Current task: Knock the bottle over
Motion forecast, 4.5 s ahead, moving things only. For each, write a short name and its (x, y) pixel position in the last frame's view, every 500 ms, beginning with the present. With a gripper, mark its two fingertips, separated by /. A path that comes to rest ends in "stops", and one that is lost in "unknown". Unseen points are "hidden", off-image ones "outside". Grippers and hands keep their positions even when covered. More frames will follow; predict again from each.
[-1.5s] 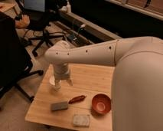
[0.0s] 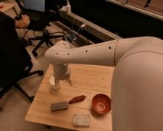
robot's right gripper: (57, 86)/(73, 84) (57, 86)/(73, 84) (55, 79)/(70, 77) (50, 66)/(63, 65) (54, 53)/(56, 53) (53, 49)/(54, 49) (55, 50)/(56, 50) (56, 49)/(57, 49) (59, 50)/(60, 50) (62, 56)/(63, 56)

